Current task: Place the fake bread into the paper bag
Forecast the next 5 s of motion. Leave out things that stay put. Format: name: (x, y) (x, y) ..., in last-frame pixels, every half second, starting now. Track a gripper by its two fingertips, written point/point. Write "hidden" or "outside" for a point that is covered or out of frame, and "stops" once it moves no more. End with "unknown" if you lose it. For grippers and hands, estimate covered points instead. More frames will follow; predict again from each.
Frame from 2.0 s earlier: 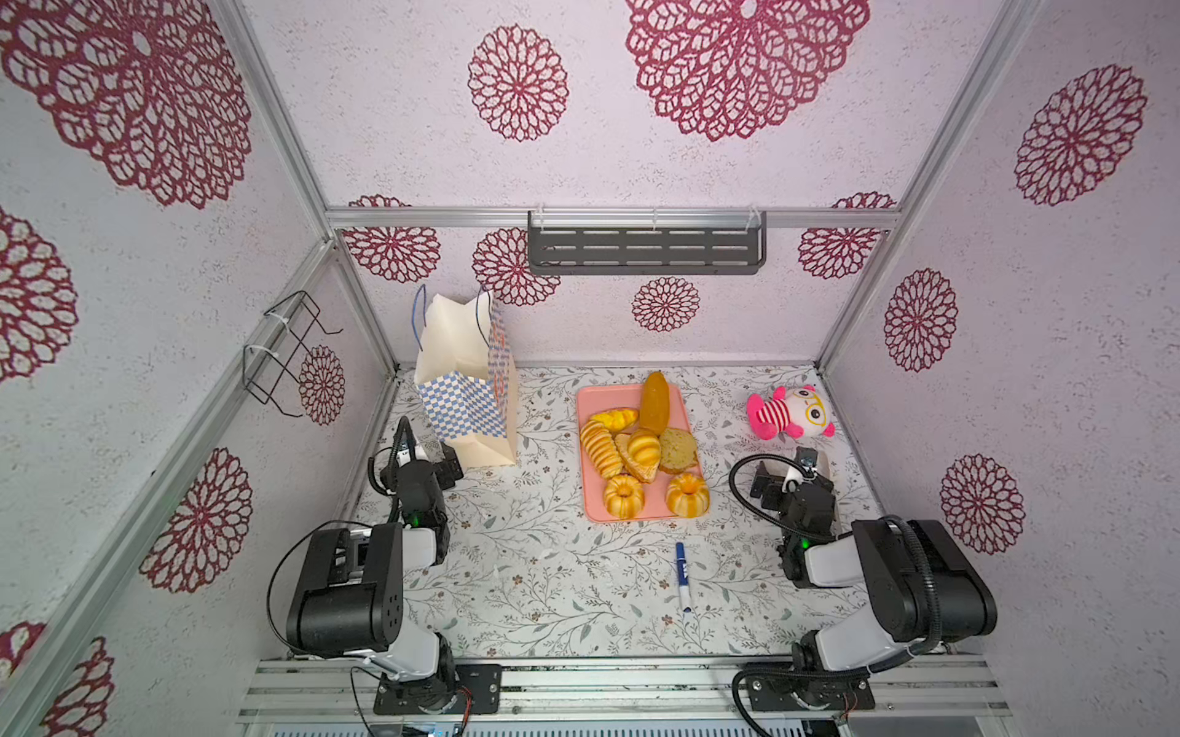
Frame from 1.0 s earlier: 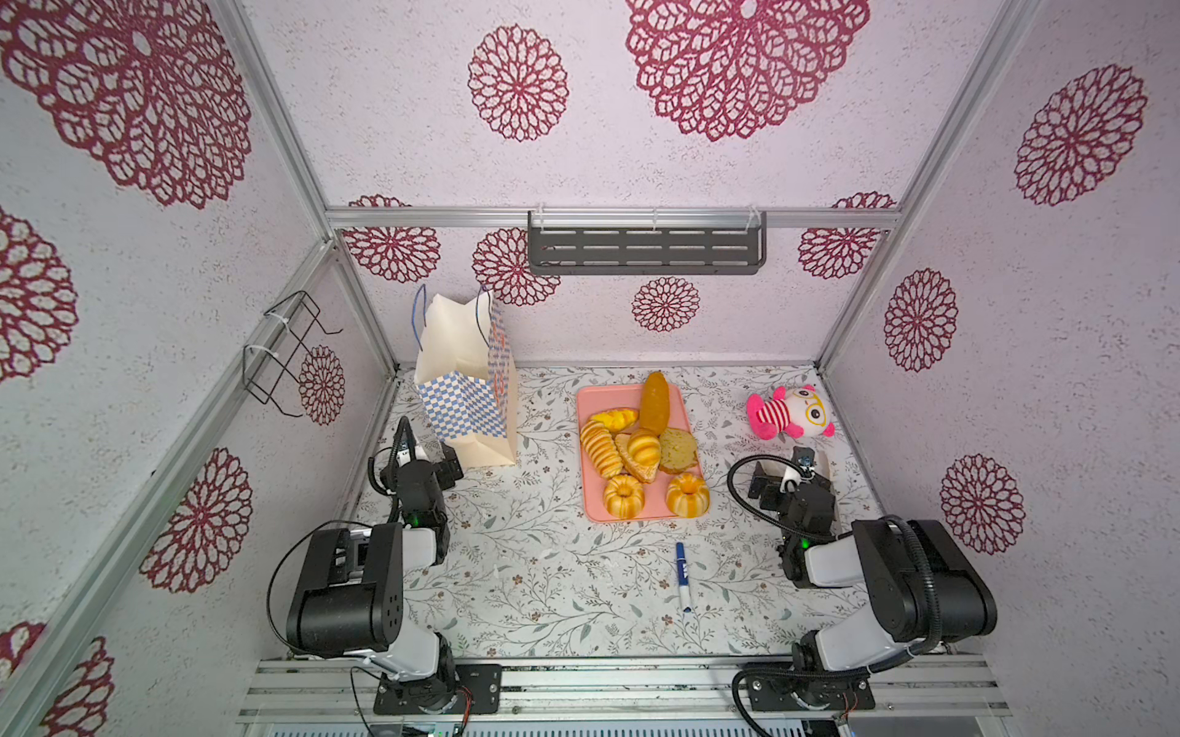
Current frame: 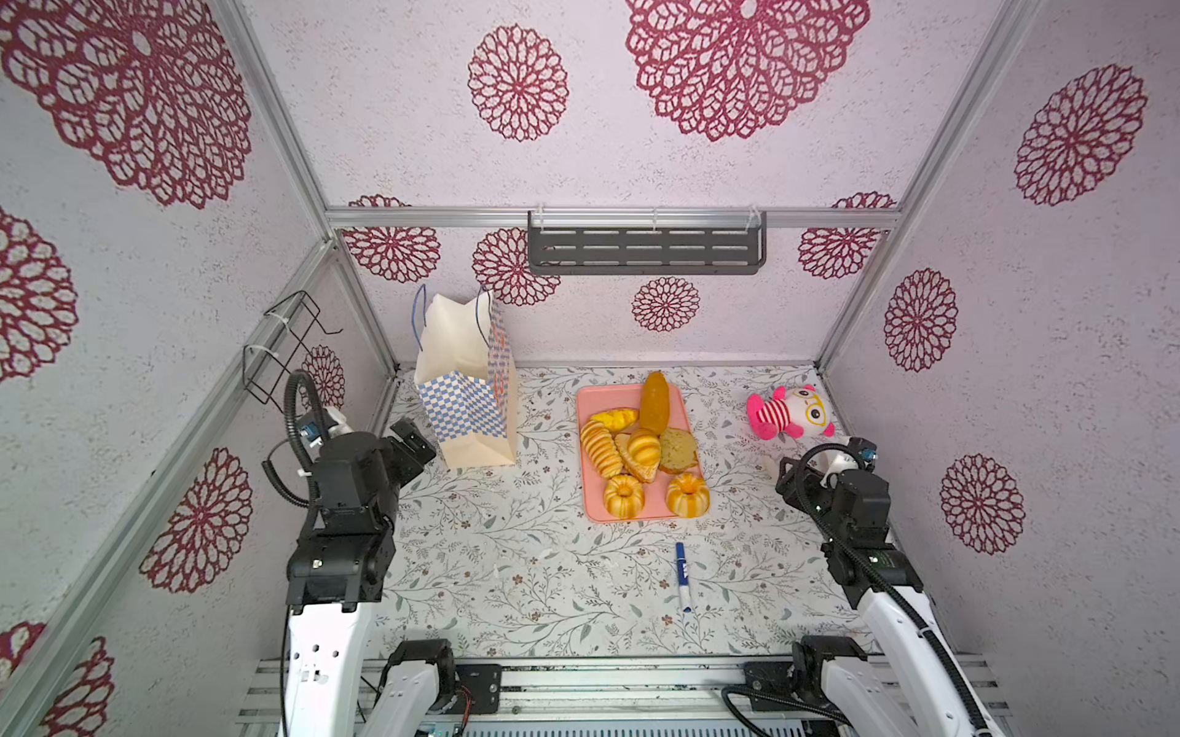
checkered paper bag: (468, 381) (468, 381) (468, 381) (468, 381) (469, 385) (474, 408) (485, 441) (496, 475) stops
robot's left gripper: (366, 458)/(413, 422) (396, 393)/(448, 372) (376, 371)/(424, 357) (399, 369)/(433, 360) (427, 368)/(429, 367) (442, 404)/(444, 403) (466, 451)/(468, 450) (444, 470)/(484, 451) (402, 461)/(456, 438) (478, 442)/(532, 435) (577, 432)/(630, 435)
robot's right gripper: (783, 460)/(812, 476) (713, 440)/(737, 447) (664, 459)/(690, 461) (649, 464)/(674, 465) (656, 461)/(682, 463) (676, 440)/(707, 442) (707, 423)/(741, 428) (731, 430)/(773, 438) (804, 467)/(850, 498) (829, 489)/(864, 525) (794, 491)/(827, 519)

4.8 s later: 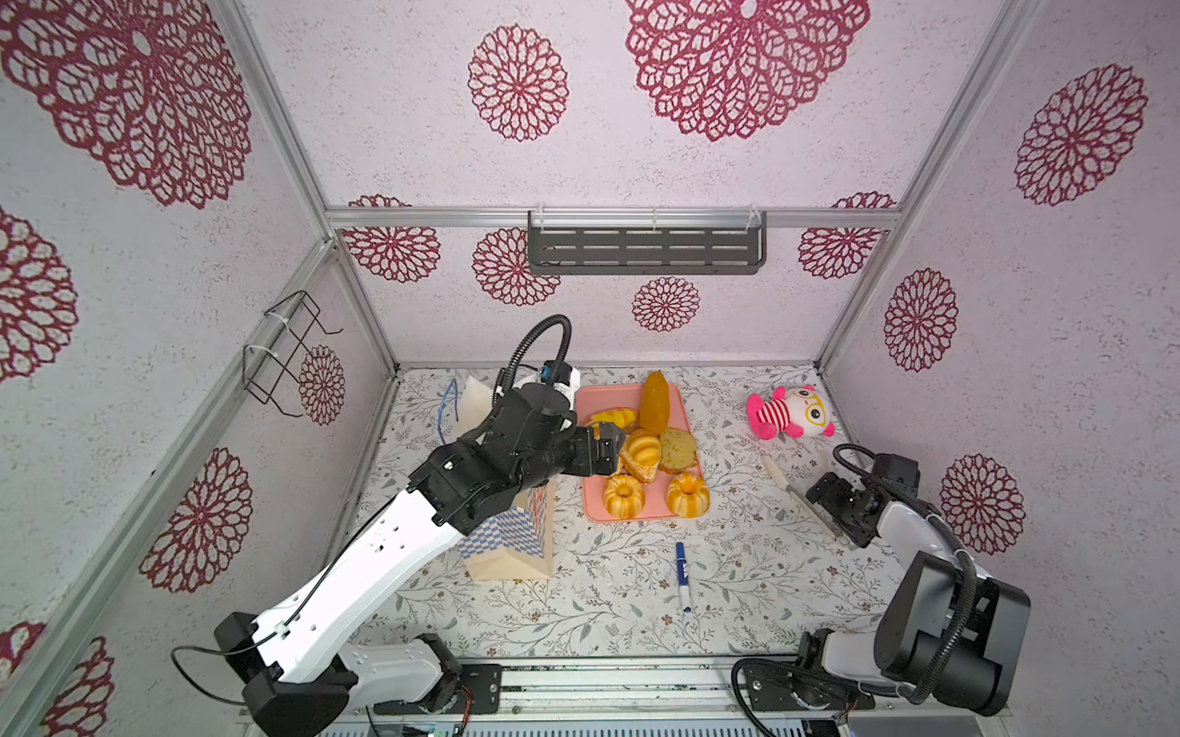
white-tipped tongs: (806, 497) (806, 497) (802, 495) (800, 492) (800, 489) (800, 485) (800, 485) (804, 488) (772, 477) (712, 468) (677, 470)
robot's left gripper: (571, 432)/(624, 436) (579, 426)/(631, 429) (576, 429)/(629, 432) (576, 429)/(629, 432) (576, 429)/(629, 432) (576, 430)/(629, 433) (576, 430)/(628, 433) (565, 425)/(620, 429) (513, 391)/(575, 393) (387, 400)/(462, 391) (358, 464)/(425, 440)
robot's right gripper: (809, 492)/(842, 523) (769, 504)/(804, 525) (774, 503)/(806, 522) (779, 497)/(810, 515) (779, 491)/(815, 512) (781, 484)/(819, 503) (782, 487)/(817, 505) (796, 495)/(809, 502) (766, 467)/(778, 471) (695, 479)/(711, 476) (673, 486)/(698, 477)

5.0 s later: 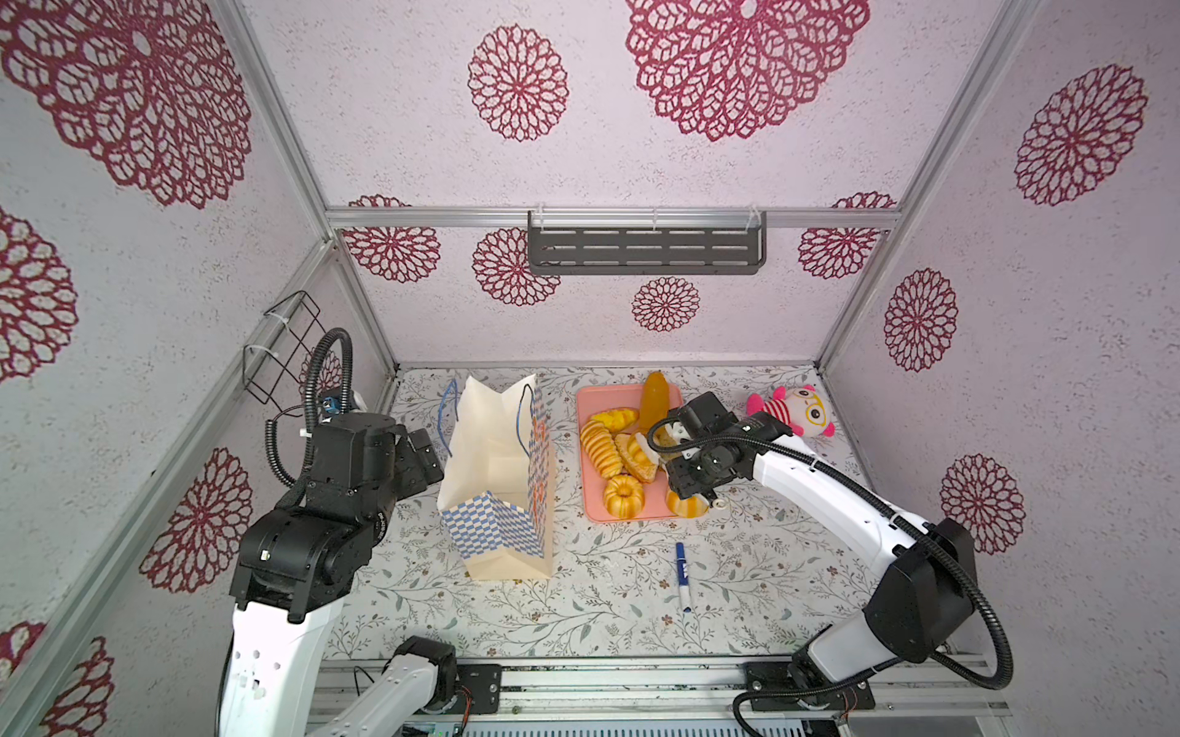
checkered paper bag: (498, 479) (498, 479) (498, 479) (498, 479) (498, 479) (498, 479) (498, 479) (498, 479) (492, 479) (461, 481) (472, 472)
striped round bun: (643, 448) (643, 448) (643, 448) (642, 445) (640, 442) (638, 429) (614, 366) (537, 339) (490, 372) (495, 391) (511, 394)
white-tipped tongs: (675, 470) (667, 468) (664, 468) (665, 467) (666, 466) (665, 455) (651, 406) (588, 386) (544, 413) (545, 425) (556, 432)
robot's left gripper: (359, 465)/(425, 441) (376, 468)/(430, 436) (386, 473)/(436, 441) (389, 475)/(439, 443) (389, 474)/(439, 442) (398, 473)/(446, 441) (410, 483)/(457, 453) (419, 481)/(470, 455) (431, 482)/(457, 469) (431, 460)/(433, 459) (454, 447)/(457, 446)
robot's right gripper: (672, 486)/(698, 477) (666, 487)/(695, 476) (660, 487)/(692, 475) (653, 486)/(683, 475) (654, 483)/(676, 476) (660, 476)/(676, 470) (643, 415)/(659, 410) (575, 390)/(589, 382) (533, 429)/(546, 419) (538, 438)/(551, 428) (548, 449)/(562, 440)

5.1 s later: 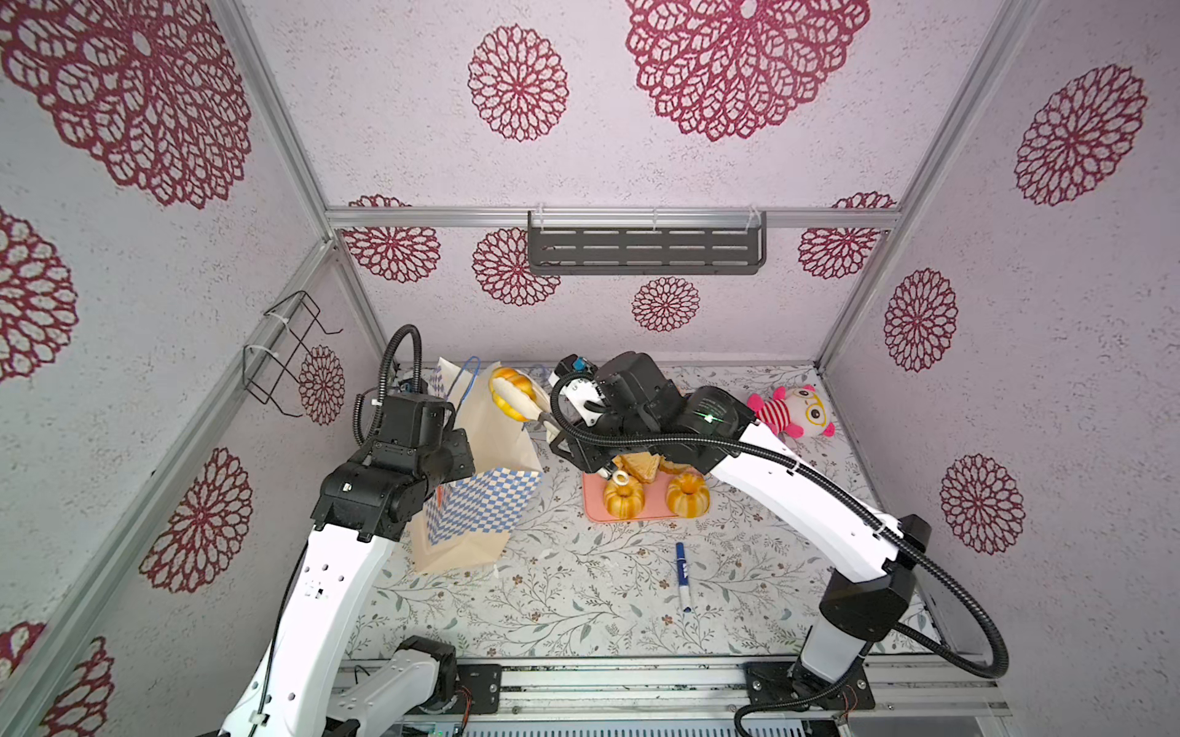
striped round bun: (514, 394) (518, 418) (513, 422) (509, 400) (498, 415) (492, 441) (481, 485) (493, 452) hidden hidden hidden
white-tipped tongs: (559, 433) (566, 453) (559, 455) (559, 440) (547, 450) (548, 462) (557, 474) (602, 448) (660, 457) (689, 461) (686, 430)
robot's left gripper: (453, 448)/(455, 447) (456, 453)/(459, 452) (459, 453)/(462, 452) (460, 453)/(462, 452) (449, 452)/(451, 451) (453, 451)/(455, 451) (463, 442)/(465, 442) (471, 437)/(473, 437) (483, 436)/(485, 436) (487, 436)/(489, 436) (493, 434)/(496, 434)
robot's right gripper: (553, 447)/(567, 437) (557, 468)/(570, 459) (552, 470)/(567, 460) (550, 456)/(565, 446) (540, 464)/(554, 454) (544, 486)/(561, 475) (553, 492)/(577, 476) (582, 469)/(609, 453) (675, 450)/(704, 445) (678, 486)/(704, 484) (673, 438)/(695, 442)

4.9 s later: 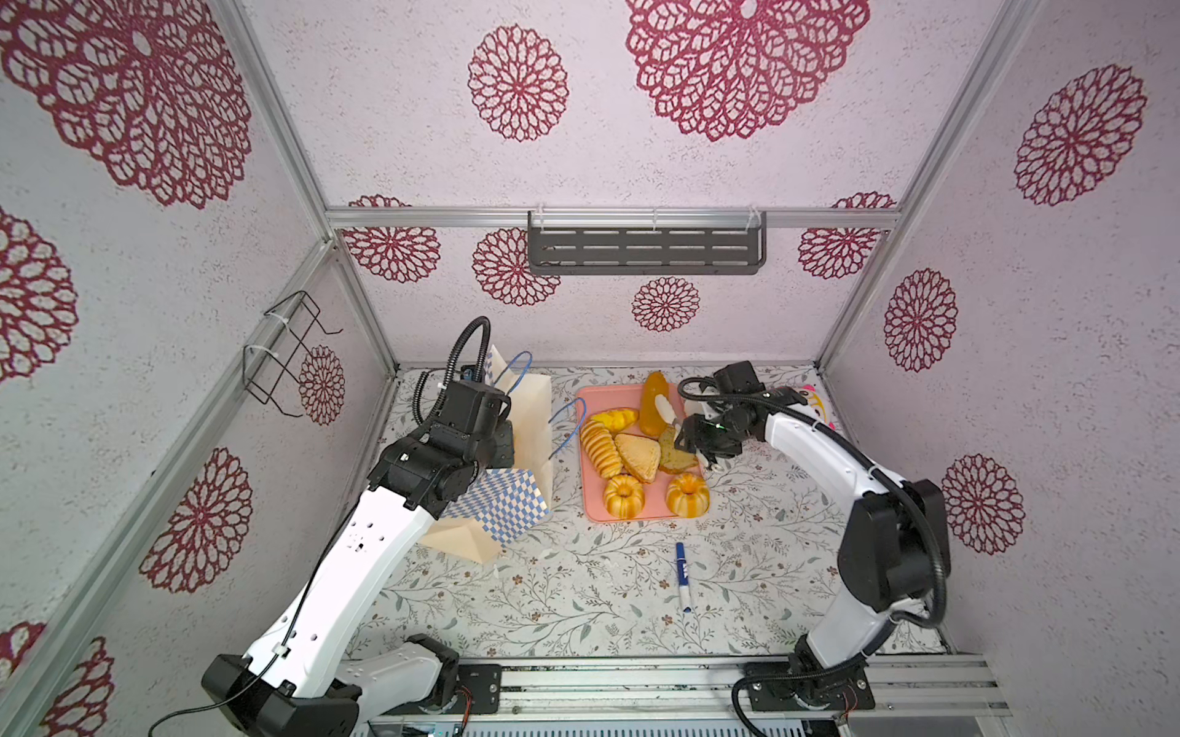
long orange baguette: (653, 404) (653, 404) (653, 404) (653, 404) (656, 405) (666, 408) (675, 411) stops
white-tipped tongs: (688, 431) (680, 424) (677, 422) (677, 420) (682, 422) (689, 410) (695, 398) (664, 368) (636, 383) (708, 428) (717, 438)
robot's right gripper: (675, 446)/(698, 449) (671, 436)/(693, 441) (667, 435)/(688, 440) (668, 432)/(684, 436) (674, 434)/(685, 437) (686, 421)/(696, 423) (677, 411)/(686, 412) (644, 382)/(654, 382) (622, 398)/(633, 397) (708, 438)/(725, 439) (706, 451)/(736, 455)

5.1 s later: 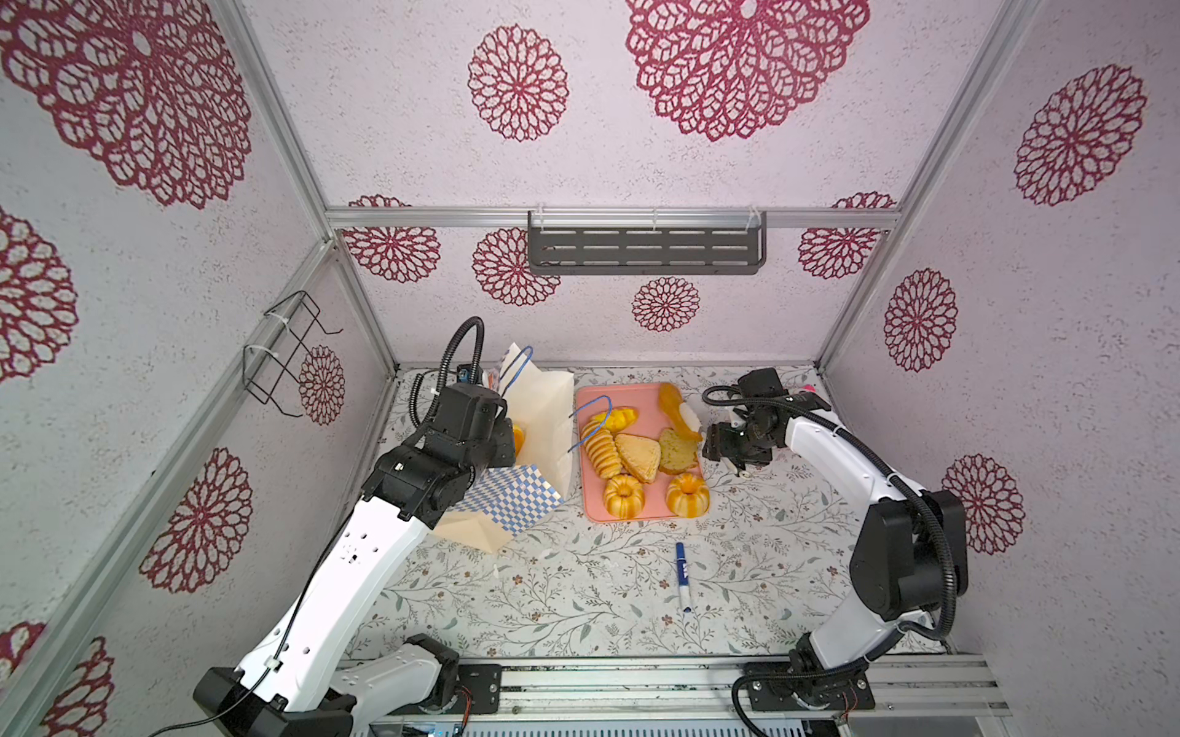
long orange baguette: (678, 413) (678, 413) (678, 411) (677, 404) (677, 384) (608, 357) (563, 365) (578, 368) (588, 374) (579, 396) (557, 416)
white-tipped tongs: (715, 439) (704, 444) (702, 440) (702, 436) (702, 425) (655, 420) (622, 434) (635, 439) (643, 444) (632, 459) (607, 468)
robot's right gripper: (705, 453)/(736, 457) (695, 461)/(726, 466) (693, 457)/(718, 461) (694, 457)/(711, 460) (695, 441)/(709, 443) (654, 427)/(669, 423) (618, 449)/(633, 442) (635, 463)/(650, 457) (635, 458)/(649, 452) (629, 474)/(643, 468) (596, 483)/(620, 473)

